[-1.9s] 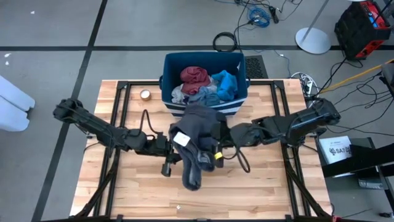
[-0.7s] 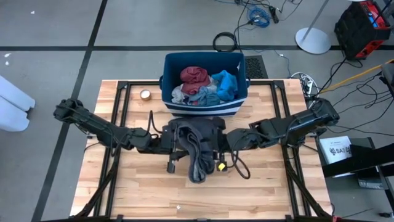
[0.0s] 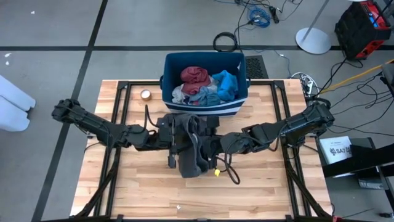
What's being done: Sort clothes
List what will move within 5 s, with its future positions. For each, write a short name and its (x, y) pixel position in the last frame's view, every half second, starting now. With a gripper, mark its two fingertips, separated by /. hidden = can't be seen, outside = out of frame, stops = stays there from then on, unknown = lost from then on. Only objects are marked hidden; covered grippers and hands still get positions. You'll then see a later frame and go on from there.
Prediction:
dark grey trousers: (190, 142) (194, 145) (197, 148) (198, 150) (198, 150) (198, 150) (198, 150) (198, 150) (220, 135) (240, 120) (241, 74)
robot's left gripper: (198, 133)/(198, 139) (197, 129)/(198, 136) (196, 130)/(197, 137) (192, 140)/(192, 146) (198, 149)/(197, 155) stops
robot's right gripper: (191, 147)/(191, 138) (196, 152)/(196, 143) (199, 148)/(200, 140) (227, 148)/(229, 141) (224, 157)/(227, 153) (227, 154)/(232, 148) (219, 158)/(224, 150) (218, 158)/(219, 158) (234, 141)/(234, 140) (254, 99)/(254, 99) (273, 42)/(273, 42)

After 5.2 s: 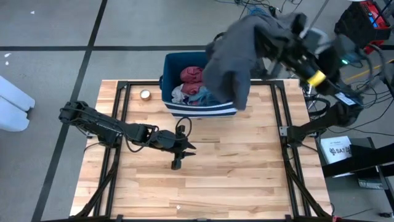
dark grey trousers: (241, 55) (197, 60) (198, 65) (197, 78) (202, 85) (203, 84) (206, 85) (205, 91) stops
robot's left gripper: (197, 147)/(196, 153) (196, 147)/(196, 153) (196, 147)/(196, 153) (197, 147)/(196, 153) (197, 148)/(196, 154) (197, 148)/(196, 154) (197, 148)/(196, 154) (197, 148)/(196, 154) (197, 148)/(196, 154) (200, 147)/(199, 152) (191, 129)/(191, 136)
robot's right gripper: (260, 27)/(260, 27) (203, 21)/(203, 21) (213, 50)/(213, 50) (213, 89)/(213, 89) (223, 101)/(223, 100) (222, 94)/(223, 87) (199, 68)/(201, 61) (199, 90)/(202, 85) (193, 74)/(196, 69) (198, 72)/(199, 65) (234, 86)/(233, 77)

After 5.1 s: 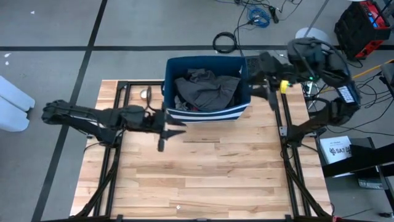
robot's left gripper: (188, 125)/(187, 131) (174, 116)/(174, 122) (174, 122)/(174, 127) (172, 128)/(173, 133) (160, 122)/(160, 127) (159, 125)/(160, 130) (160, 126)/(160, 131) (159, 127)/(160, 131) (159, 128)/(160, 132) (158, 122)/(159, 126) (158, 122)/(159, 127)
robot's right gripper: (240, 91)/(240, 82) (249, 112)/(248, 104) (240, 130)/(239, 123) (238, 134)/(237, 127) (240, 133)/(239, 126) (240, 133)/(238, 126) (241, 128)/(240, 122) (241, 128)/(242, 122) (241, 129)/(242, 124) (241, 134)/(242, 128) (241, 134)/(242, 128)

